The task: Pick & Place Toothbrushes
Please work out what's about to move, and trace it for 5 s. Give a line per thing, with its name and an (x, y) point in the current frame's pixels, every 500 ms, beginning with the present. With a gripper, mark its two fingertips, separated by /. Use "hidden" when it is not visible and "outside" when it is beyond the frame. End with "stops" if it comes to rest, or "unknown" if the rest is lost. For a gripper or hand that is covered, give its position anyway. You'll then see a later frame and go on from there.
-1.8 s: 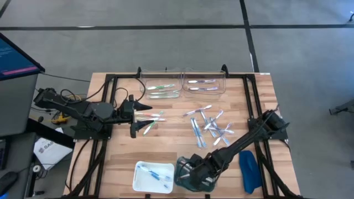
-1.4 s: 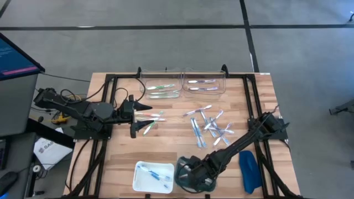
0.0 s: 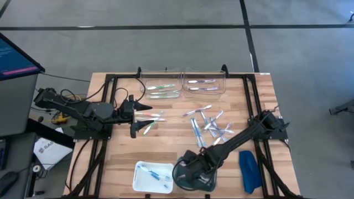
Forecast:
robot's right gripper: (191, 171)/(193, 167) (187, 169)/(187, 169) (188, 170)/(188, 170) (190, 168)/(190, 168) (190, 169)/(190, 169) (189, 170)/(189, 170) (186, 166)/(186, 166) (190, 163)/(190, 163) (198, 156)/(198, 156) (199, 156)/(199, 156) (193, 160)/(193, 160)

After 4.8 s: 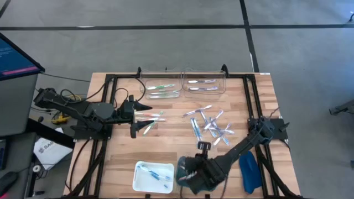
robot's left gripper: (153, 108)/(154, 121) (153, 109)/(155, 121) (153, 109)/(155, 121) (153, 109)/(155, 121) (160, 104)/(163, 116) (171, 108)/(174, 118) (174, 117)/(174, 129) (174, 118)/(173, 129) (174, 123)/(172, 134) stops
robot's right gripper: (195, 157)/(195, 157) (196, 155)/(196, 155) (199, 154)/(199, 154) (209, 143)/(209, 143) (210, 116)/(210, 116) (210, 107)/(210, 107) (204, 113)/(204, 113) (198, 122)/(198, 122) (198, 125)/(198, 125) (196, 126)/(198, 123) (198, 129)/(200, 126)

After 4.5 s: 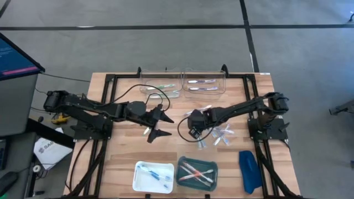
blue toothbrush: (200, 133) (202, 131) (203, 129) (200, 123) (189, 138) (182, 147) (167, 159) (152, 172) (153, 170) (154, 171) (156, 171)
robot's left gripper: (174, 123)/(172, 134) (174, 123)/(172, 134) (174, 123)/(172, 135) (171, 126)/(168, 137) (162, 132)/(156, 143) (162, 131)/(157, 143) (151, 111)/(152, 122) (142, 104)/(146, 113) stops
robot's right gripper: (196, 126)/(198, 123) (198, 129)/(200, 126) (199, 127)/(199, 126) (197, 119)/(197, 119) (184, 135)/(184, 134) (178, 147)/(178, 146) (158, 163)/(158, 163) (148, 171)/(148, 171) (149, 171)/(149, 170) (148, 174)/(148, 173) (149, 177)/(149, 176)

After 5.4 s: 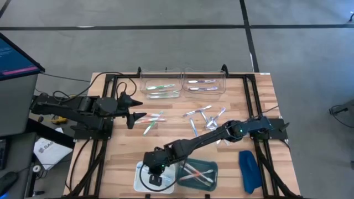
robot's right gripper: (149, 173)/(149, 172) (149, 173)/(149, 171) (148, 173)/(149, 171) (148, 173)/(149, 170) (146, 175)/(147, 167) (147, 178)/(147, 178) (146, 171)/(146, 171) (147, 169)/(147, 169) (147, 170)/(147, 170) (158, 158)/(158, 158) (170, 154)/(170, 154)

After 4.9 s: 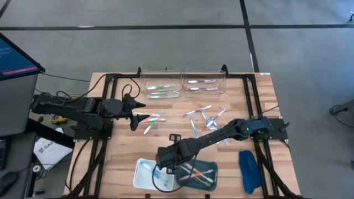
robot's left gripper: (146, 106)/(149, 115) (146, 106)/(149, 115) (146, 106)/(150, 115) (146, 106)/(150, 115) (146, 106)/(150, 115) (147, 105)/(151, 115) (155, 109)/(158, 119) (149, 118)/(153, 127) (148, 121)/(153, 129) (145, 119)/(151, 127) (142, 118)/(147, 126)
robot's right gripper: (169, 153)/(169, 153) (179, 160)/(179, 160) (176, 164)/(176, 164) (170, 166)/(170, 166) (168, 166)/(168, 166) (171, 156)/(171, 156) (179, 131)/(179, 131) (180, 122)/(180, 122) (198, 120)/(198, 120) (194, 127)/(194, 127) (194, 125)/(194, 125)

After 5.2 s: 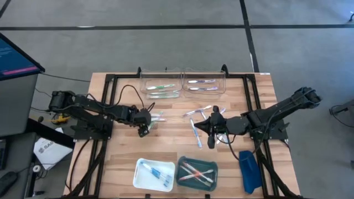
pink toothbrush: (151, 119) (151, 119) (151, 119) (150, 119) (148, 118) (148, 116) (151, 124) (155, 133) (153, 141) (155, 123) (155, 121)
robot's left gripper: (142, 118)/(146, 126) (145, 118)/(147, 124) (145, 116)/(148, 122) (146, 117)/(148, 122) (147, 117)/(148, 119) (150, 117)/(150, 117) (162, 123)/(162, 123) (167, 135)/(167, 135) (166, 147)/(166, 147) (167, 130)/(167, 130) (167, 130)/(167, 130)
robot's right gripper: (194, 125)/(194, 125) (194, 125)/(194, 125) (194, 125)/(194, 125) (194, 125)/(194, 125) (194, 125)/(194, 125) (194, 125)/(194, 125) (194, 125)/(194, 125) (194, 125)/(194, 125) (194, 125)/(194, 125) (190, 113)/(190, 113) (189, 109)/(189, 109)

